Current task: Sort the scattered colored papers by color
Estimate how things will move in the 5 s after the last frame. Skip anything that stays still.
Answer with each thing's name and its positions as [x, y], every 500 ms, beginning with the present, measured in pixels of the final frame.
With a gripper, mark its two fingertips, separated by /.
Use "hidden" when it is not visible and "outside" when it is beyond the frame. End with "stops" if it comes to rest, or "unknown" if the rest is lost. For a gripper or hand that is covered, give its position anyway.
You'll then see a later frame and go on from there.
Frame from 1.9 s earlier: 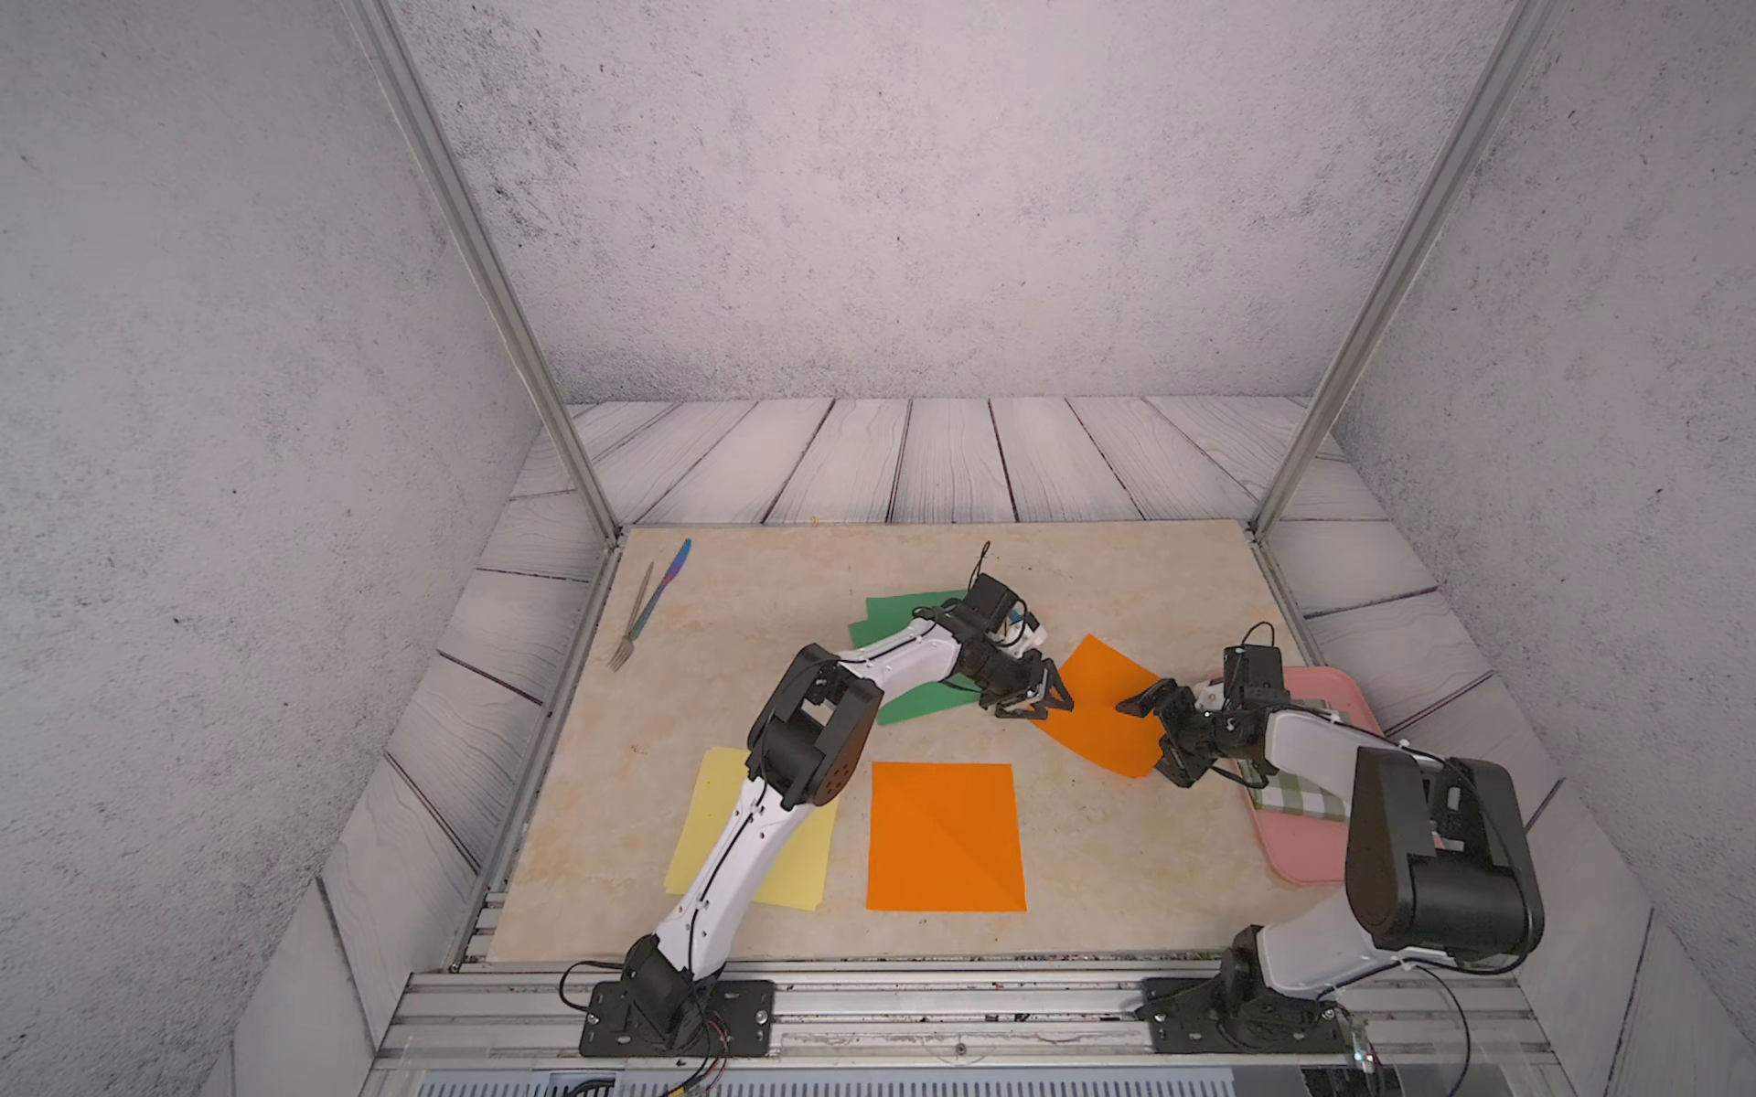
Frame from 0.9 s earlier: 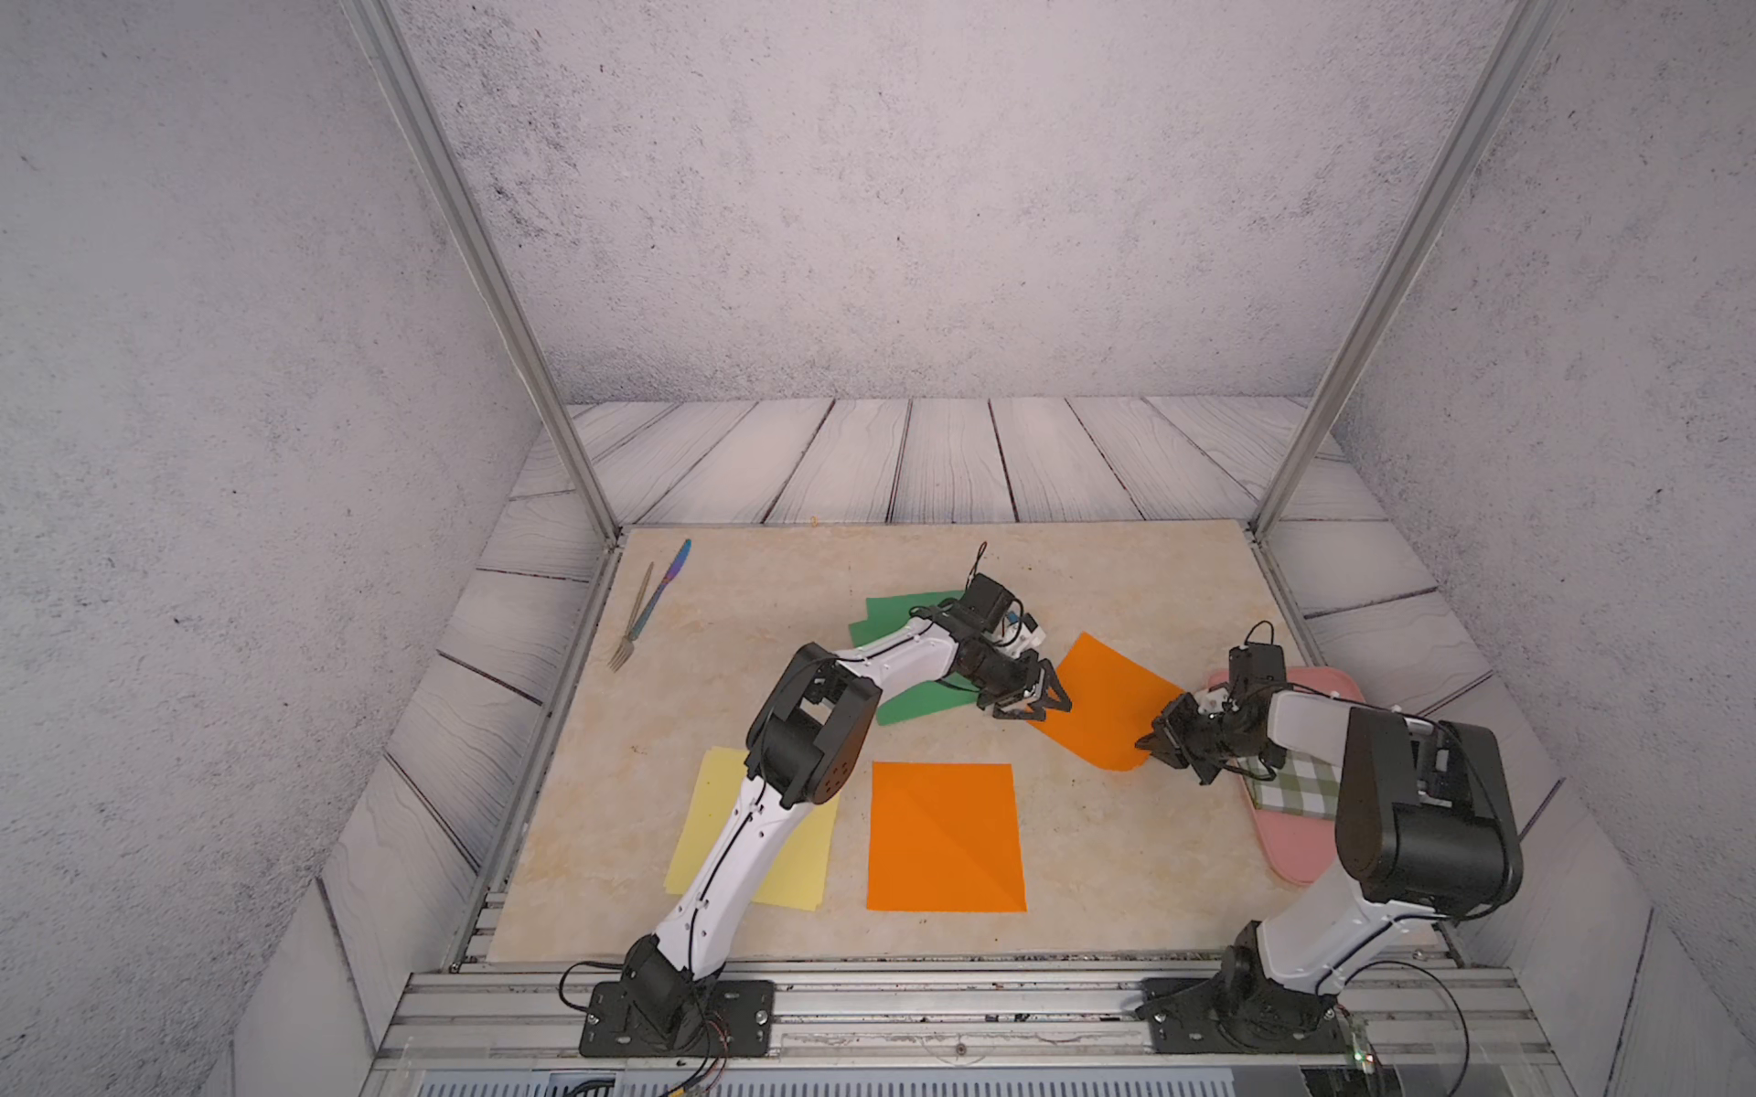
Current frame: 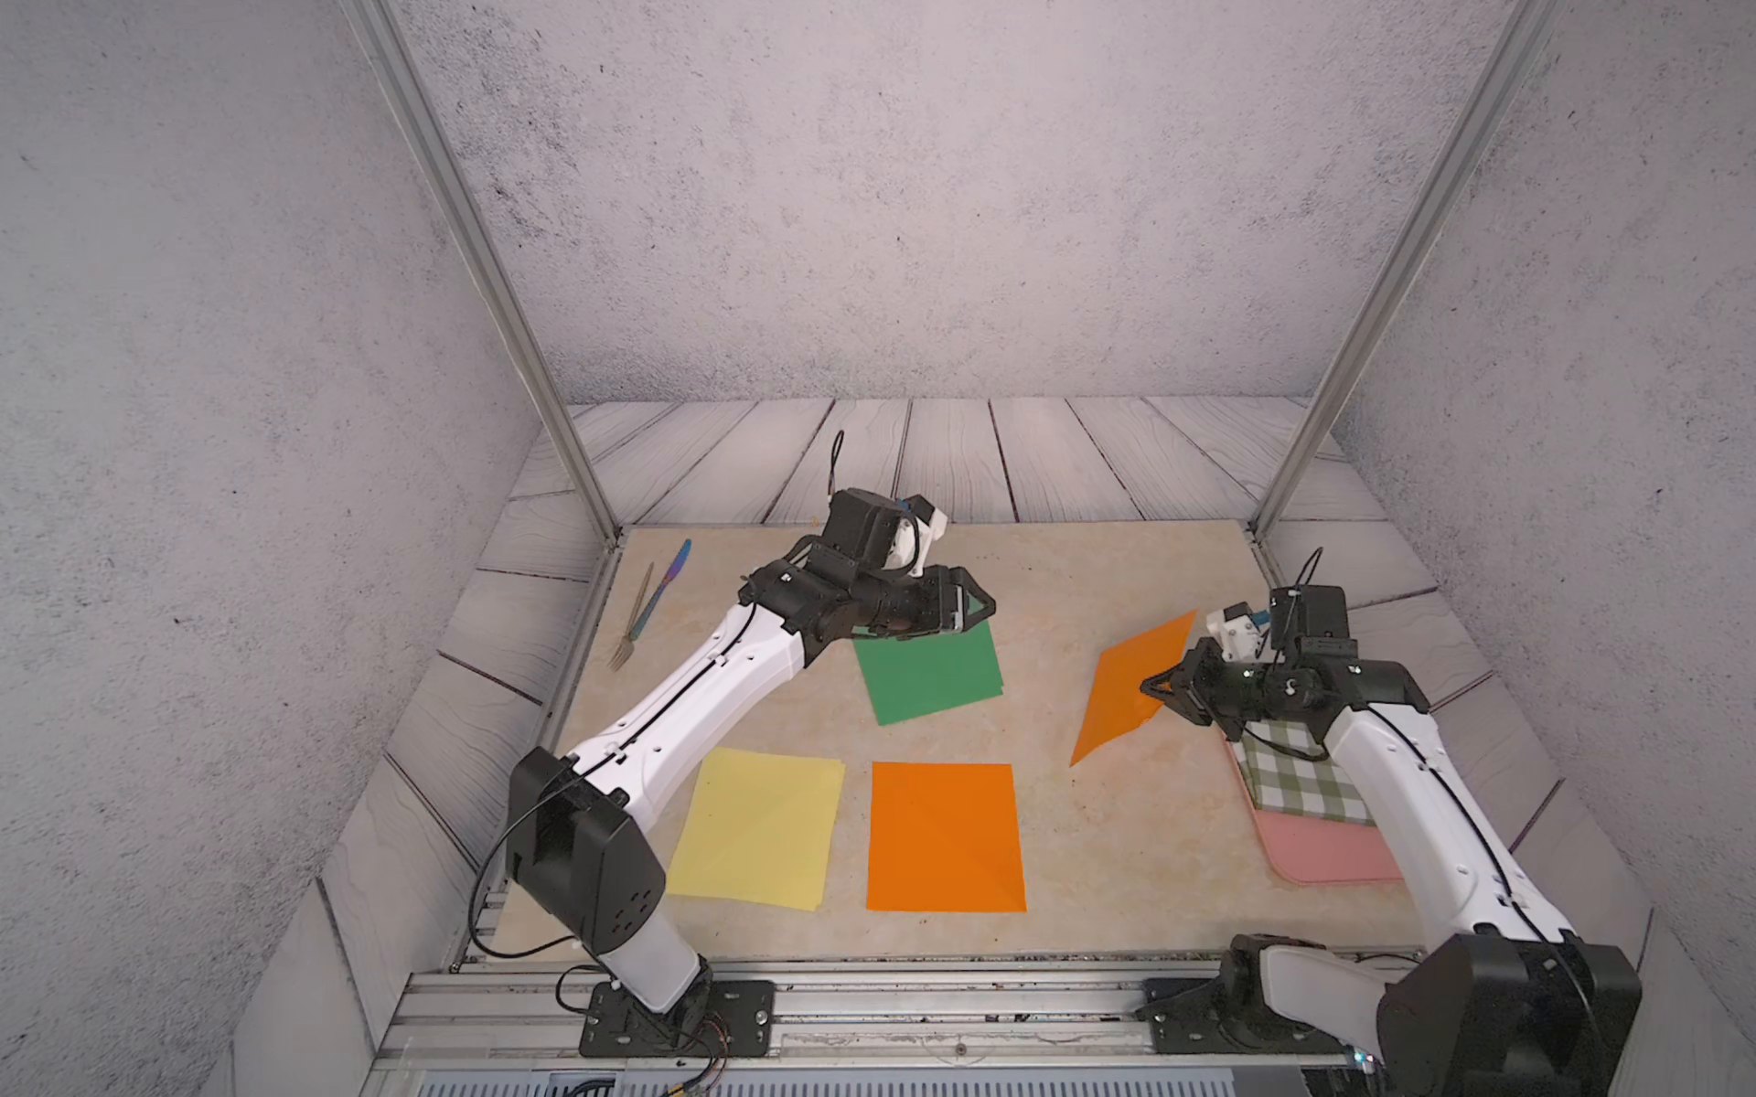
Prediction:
orange paper sheet: [1131, 683] [1037, 702] [965, 726] [942, 793] [947, 829] stops
robot's left gripper: [956, 612]/[993, 605] [880, 619]/[922, 611] [839, 652]/[884, 641] [839, 673]/[884, 660] [843, 690]/[887, 676] [846, 697]/[889, 683] [849, 702]/[892, 688] [854, 700]/[896, 685] [856, 702]/[898, 687] [870, 702]/[914, 687] [860, 637]/[895, 613]
robot's right gripper: [1144, 686]/[1144, 687] [1047, 703]/[1048, 704] [967, 717]/[968, 718] [991, 828]/[992, 829] [990, 826]/[991, 827] [990, 829]/[990, 830] [989, 833]/[990, 834] [988, 838]/[991, 840] [986, 836]/[1024, 858] [1027, 811]/[1073, 838] [1000, 663]/[1030, 680]

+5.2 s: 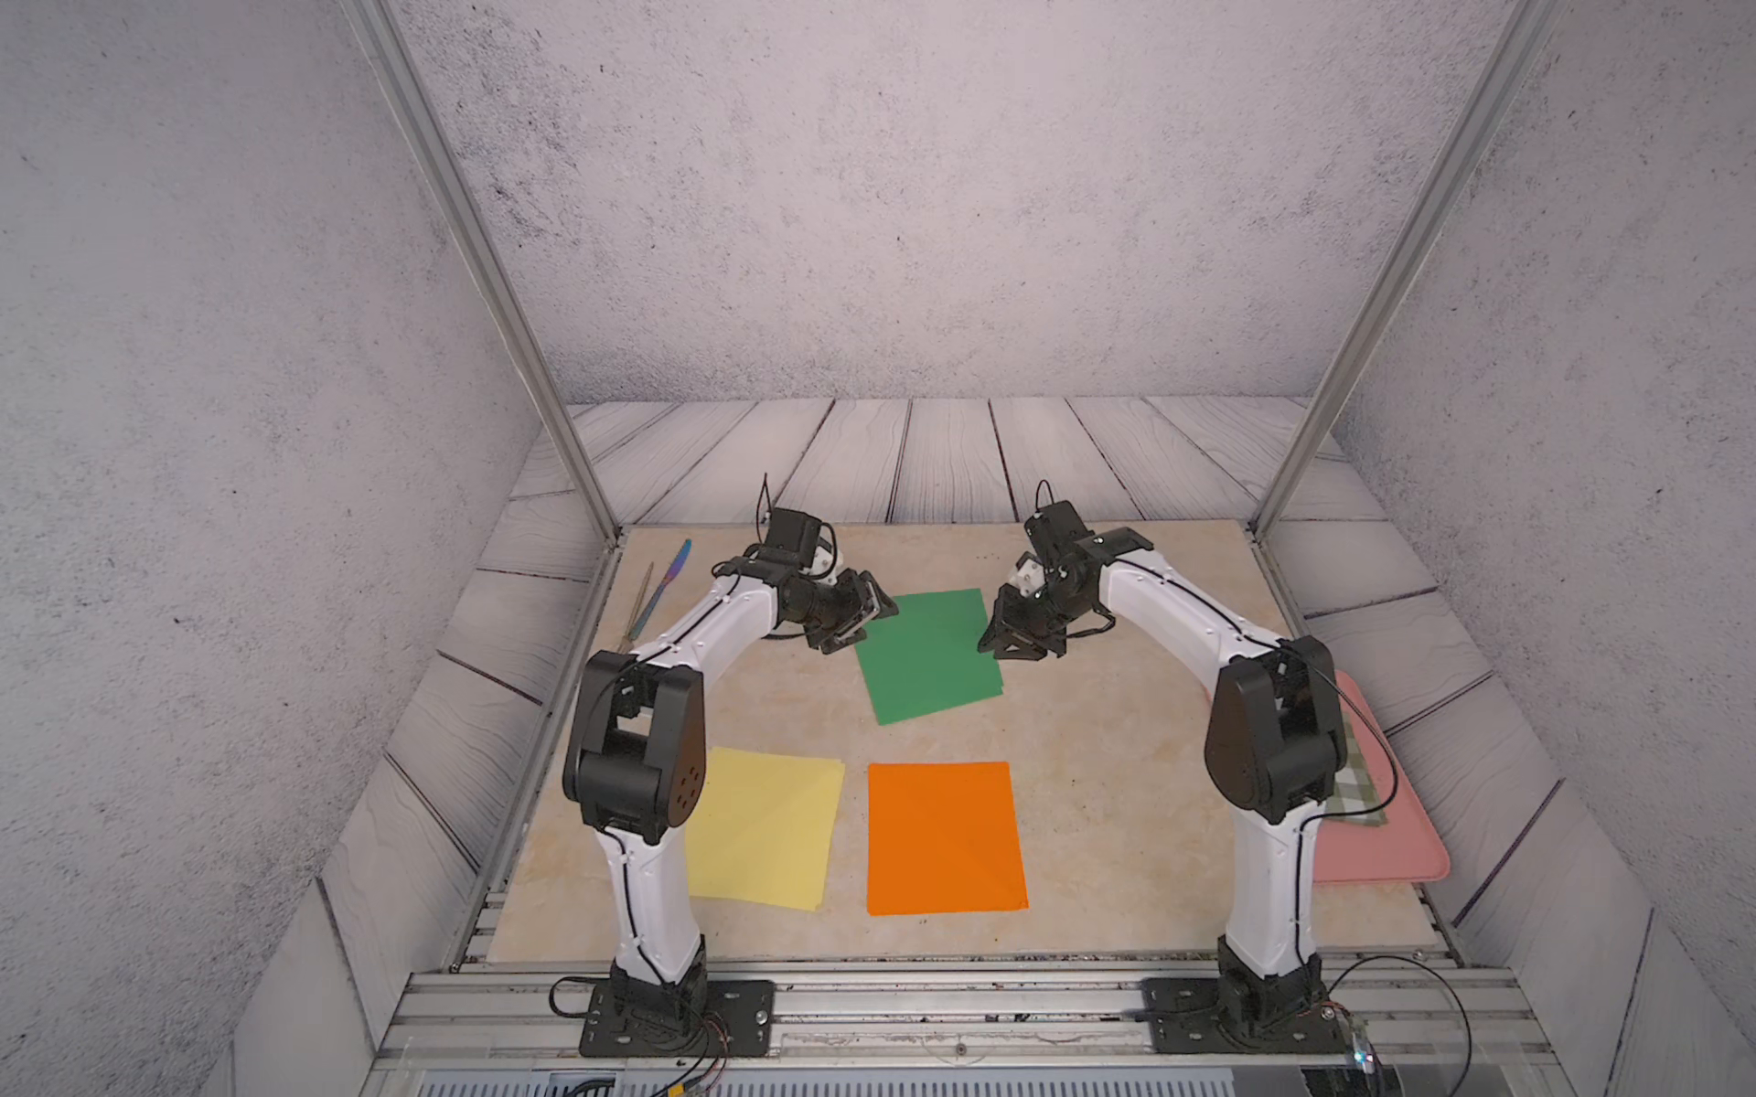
robot's left gripper: [866, 633]/[897, 609] [864, 637]/[892, 611] [853, 664]/[880, 636] [851, 684]/[878, 656] [859, 676]/[885, 650] [862, 670]/[884, 647] [867, 658]/[888, 637] [873, 639]/[893, 618] [882, 642]/[895, 627] stops
robot's right gripper: [980, 647]/[995, 654] [960, 668]/[979, 677] [963, 661]/[981, 671] [958, 664]/[976, 675] [957, 665]/[974, 676] [956, 665]/[974, 677] [955, 666]/[972, 678] [955, 666]/[972, 678] [956, 667]/[972, 680] [952, 667]/[971, 682] [962, 642]/[994, 658]

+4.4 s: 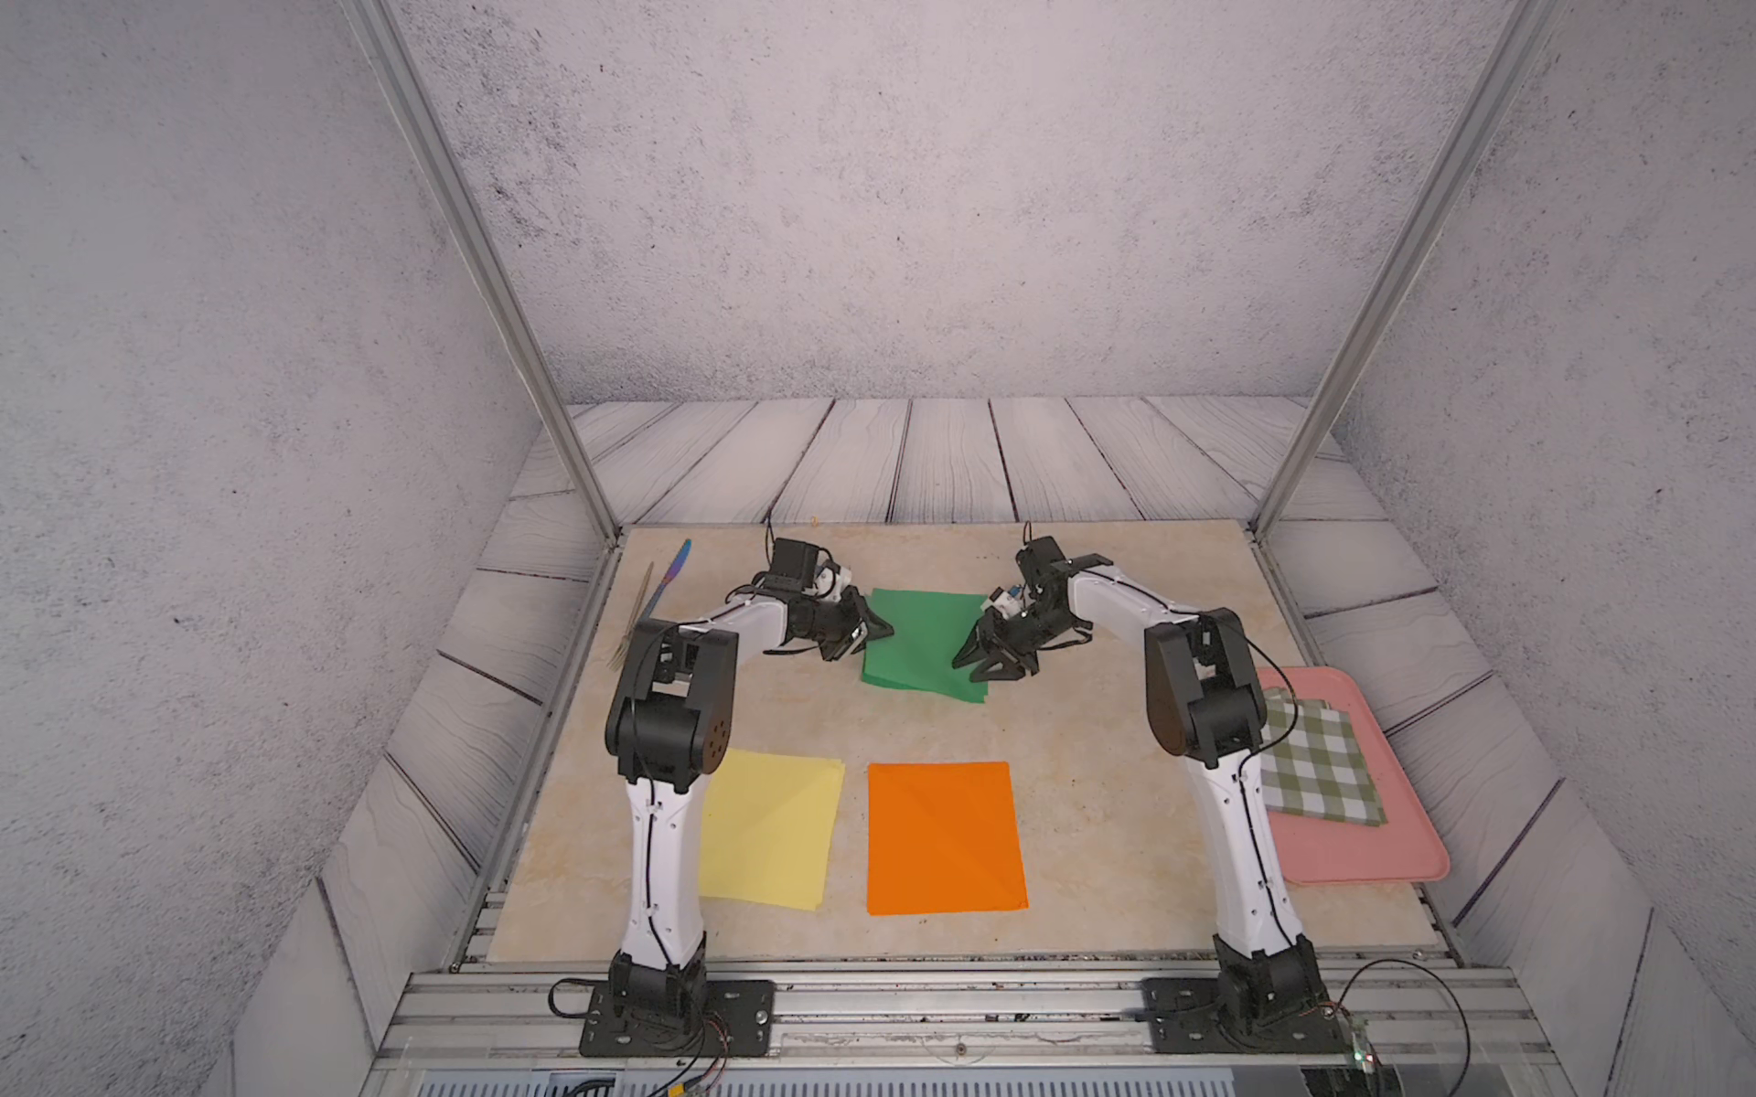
green paper sheet: [925, 644] [927, 647] [949, 632] [996, 661] [1061, 720] [1126, 780] [1149, 812] [1144, 825] stops
robot's left gripper: [892, 632]/[894, 630] [893, 636]/[894, 635] [914, 608]/[915, 607] [1048, 628]/[1049, 628] [1122, 719]/[1123, 718] [1114, 792]/[1114, 791] [1098, 796]/[1099, 796] [1094, 818]/[1095, 818] [1088, 816]/[1089, 815] [1077, 821]/[1094, 811] [1046, 804]/[1065, 796]
robot's right gripper: [953, 668]/[971, 682] [957, 656]/[986, 672] [995, 579]/[1032, 595] [1071, 589]/[1114, 604] [1172, 646]/[1225, 659] [1190, 692]/[1249, 707] [1177, 701]/[1236, 719] [1169, 706]/[1226, 724] [1169, 711]/[1225, 729] stops

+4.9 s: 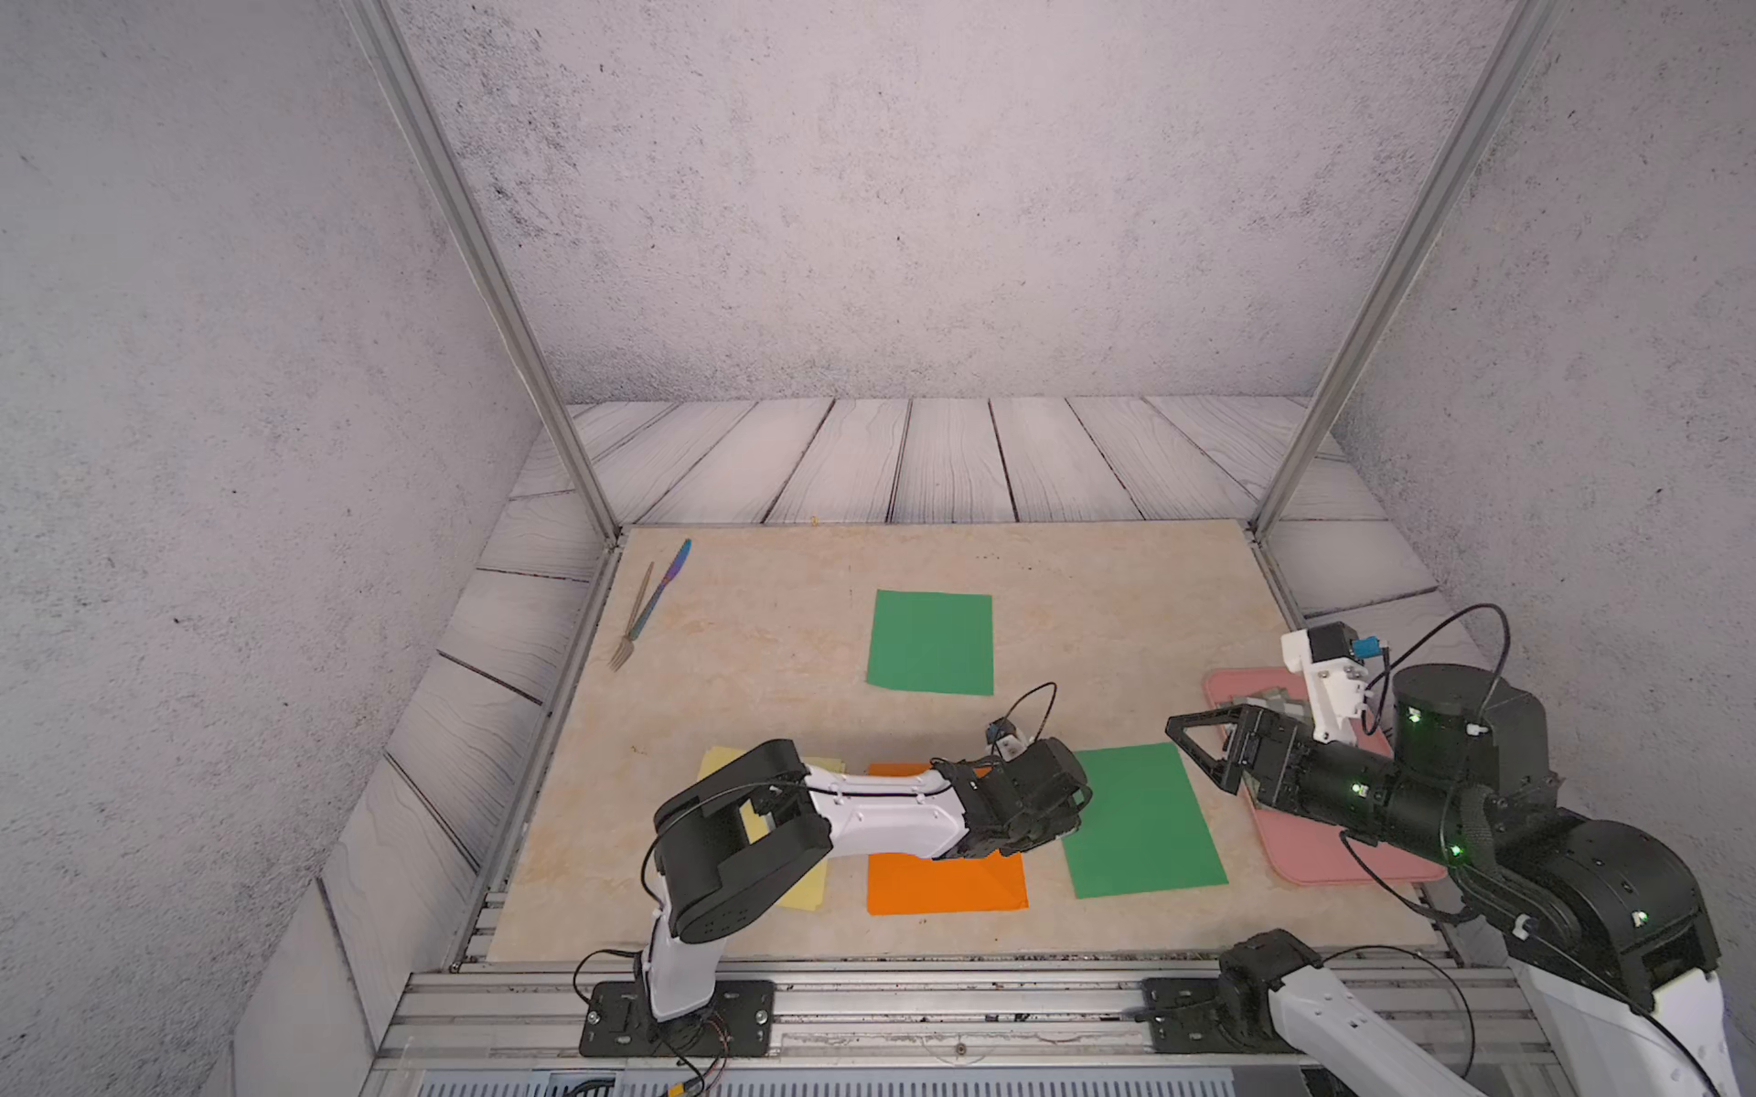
robot's left gripper: [1052, 816]/[1071, 808] [949, 689]/[971, 678] [833, 641]/[860, 619] [846, 623]/[869, 600] [850, 631]/[874, 607] [844, 645]/[867, 620] [846, 663]/[868, 637] [855, 665]/[875, 638] [863, 669]/[882, 641] [879, 648]/[897, 621] [892, 636]/[906, 615]
robot's right gripper: [1166, 719]/[1221, 741] [1101, 653]/[1151, 676] [987, 584]/[1029, 603] [951, 603]/[985, 620] [958, 624]/[989, 644] [946, 634]/[977, 655] [942, 637]/[973, 660] stops

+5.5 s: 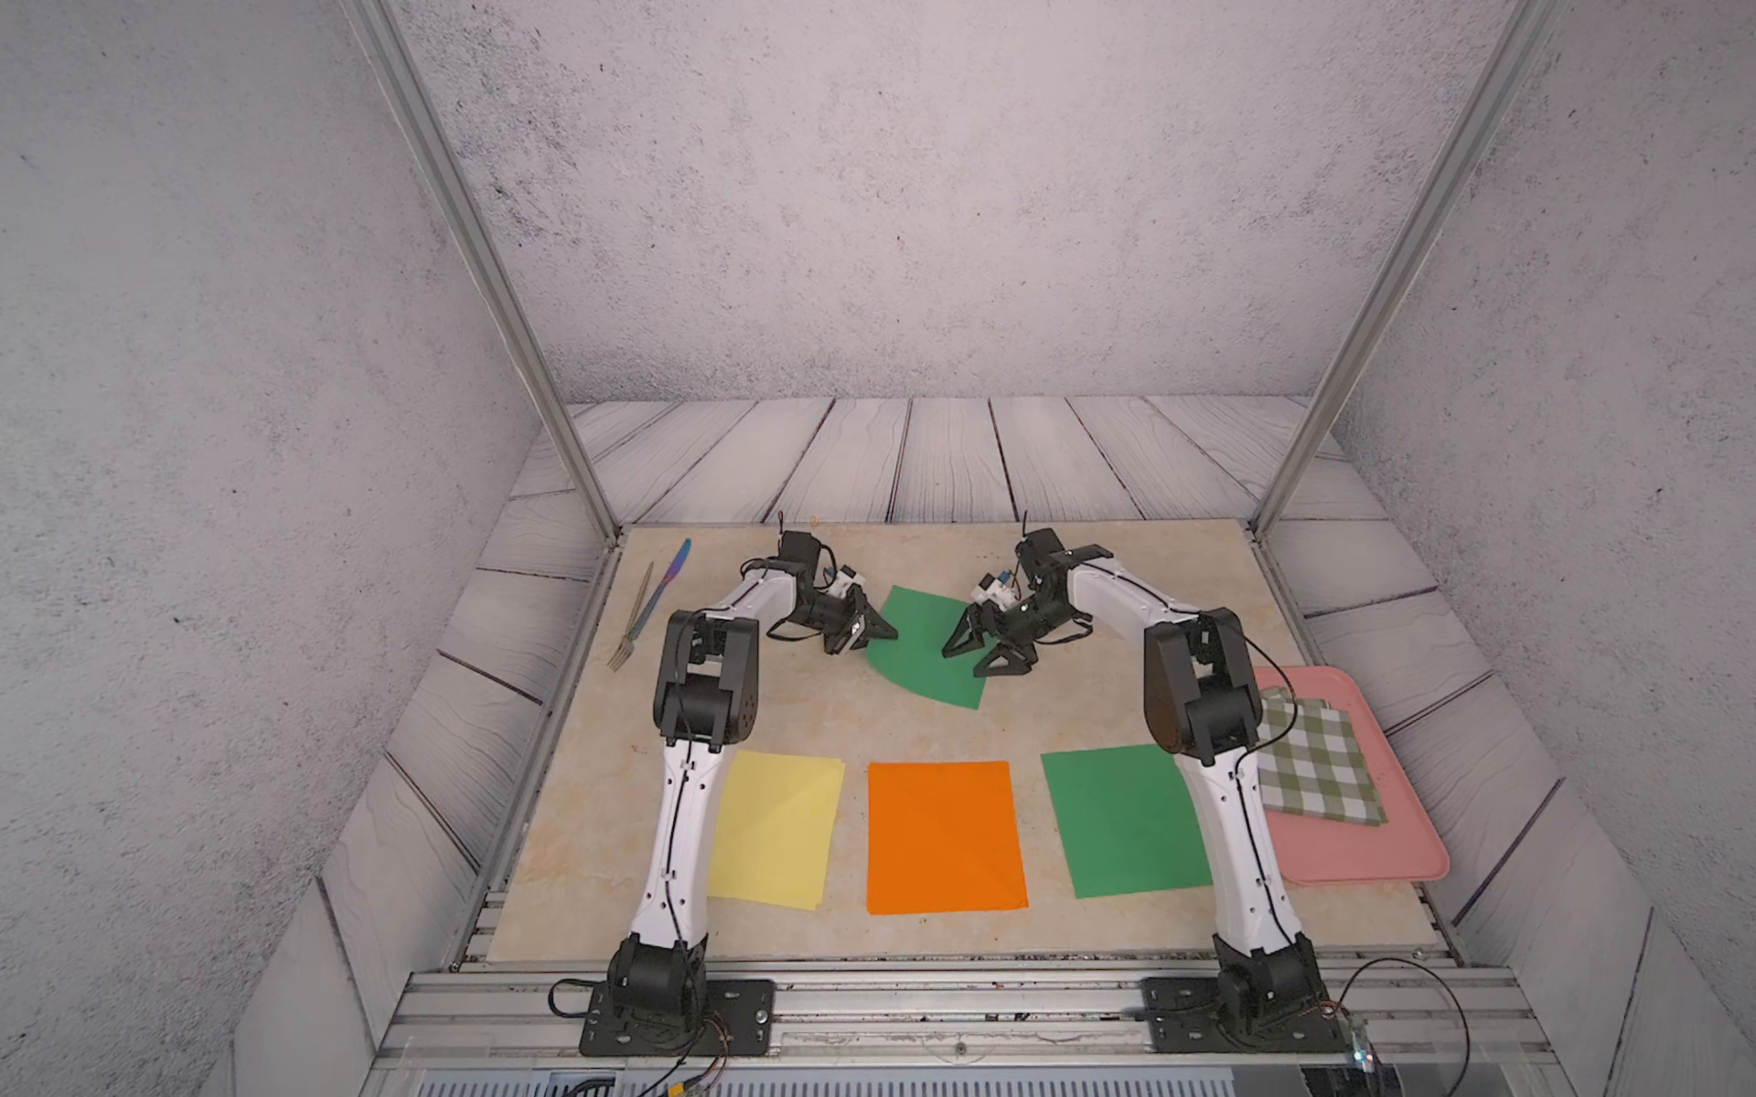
green paper sheet: [930, 644] [930, 650] [942, 635] [999, 653] [1114, 702] [1149, 763] [1143, 801] [1140, 809] stops
robot's left gripper: [896, 639]/[897, 636] [893, 646]/[894, 645] [888, 608]/[889, 608] [1001, 632]/[1002, 631] [1121, 681]/[1123, 681] [1131, 728]/[1132, 728] [1102, 805]/[1103, 804] [1100, 799]/[1101, 798] [1088, 807]/[1089, 807] stops
robot's right gripper: [944, 658]/[975, 677] [949, 656]/[985, 675] [996, 580]/[1042, 594] [1089, 652]/[1149, 661] [1175, 707]/[1242, 711] [1194, 728]/[1262, 733] [1183, 733]/[1249, 742] [1175, 742]/[1241, 751] [1169, 741]/[1233, 749] stops

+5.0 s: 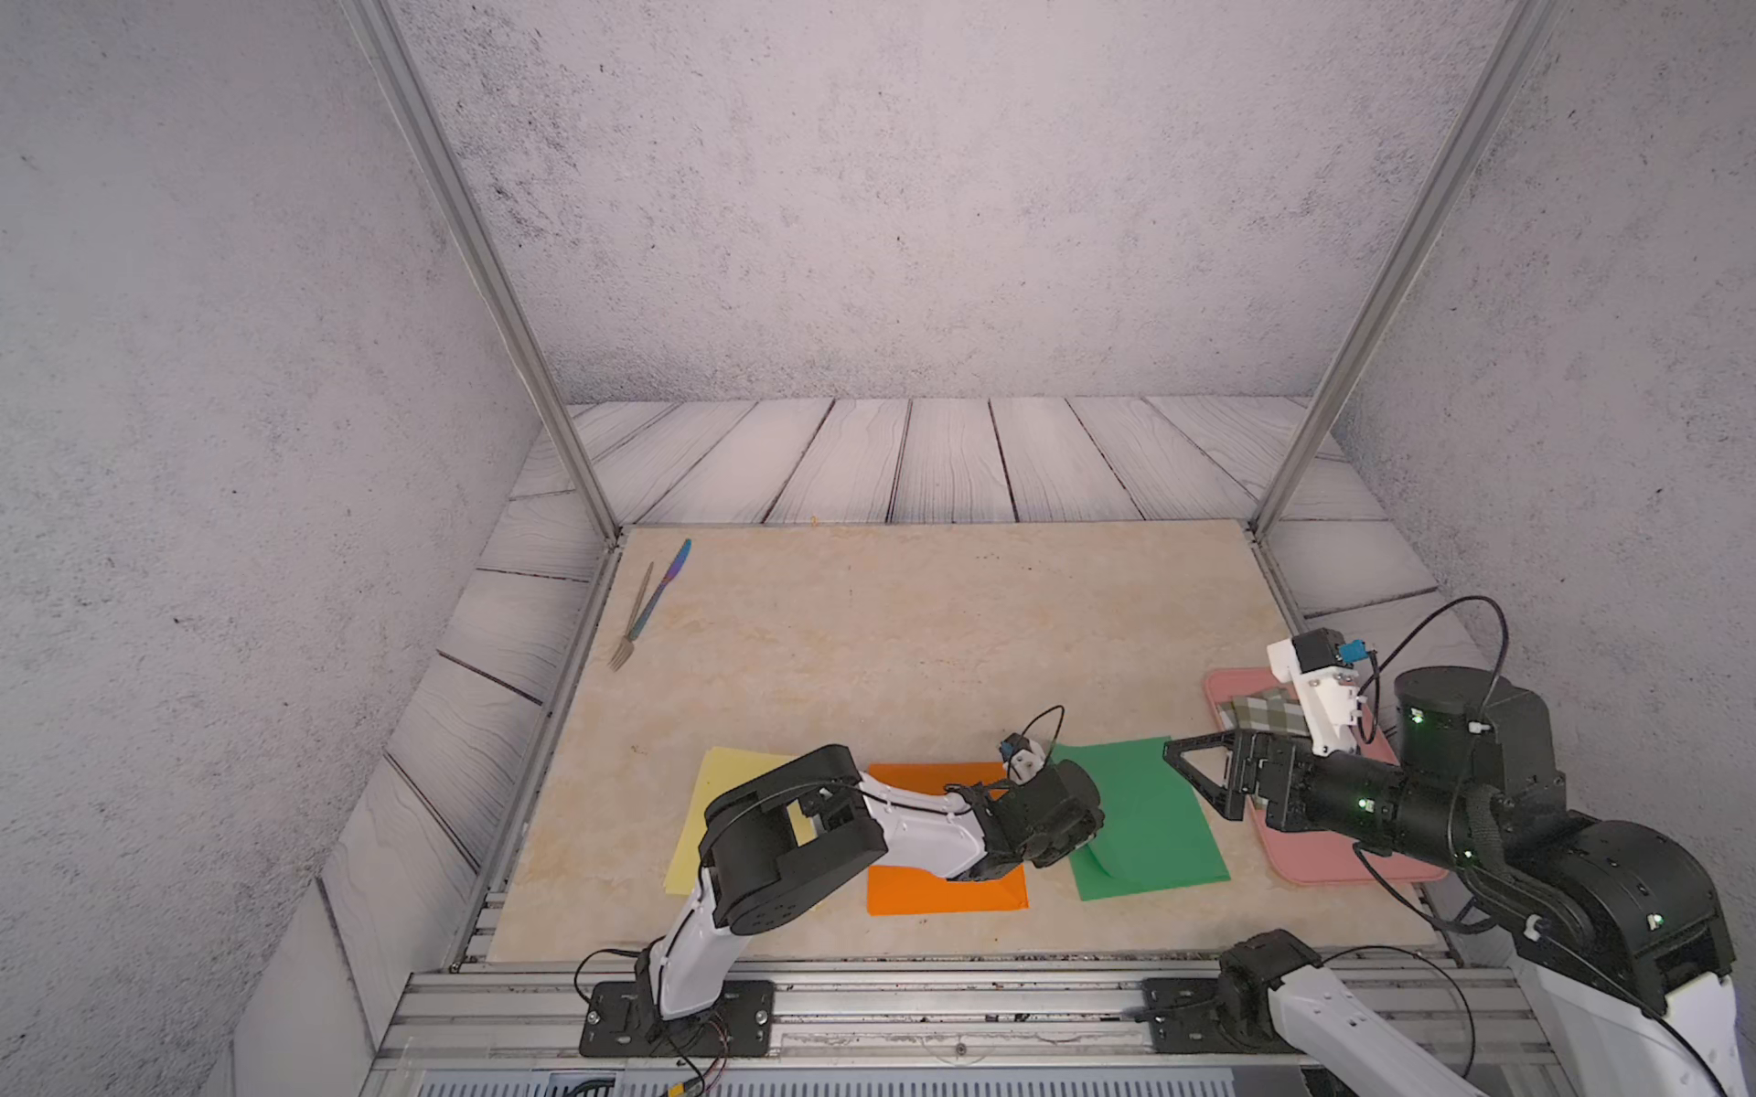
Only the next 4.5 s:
robot's left gripper: [1092, 813]/[1093, 812] [1084, 818]/[1091, 813] [1067, 820]/[1081, 811] [970, 797]/[1009, 778] [660, 721]/[728, 678] [615, 723]/[679, 698] [650, 683]/[716, 670] stops
robot's right gripper: [1163, 744]/[1226, 750] [1161, 746]/[1224, 752] [1157, 749]/[1220, 755] [1144, 744]/[1206, 753] [1130, 691]/[1206, 694] [1183, 674]/[1258, 690] [1156, 666]/[1221, 674] [1141, 663]/[1205, 665] stops

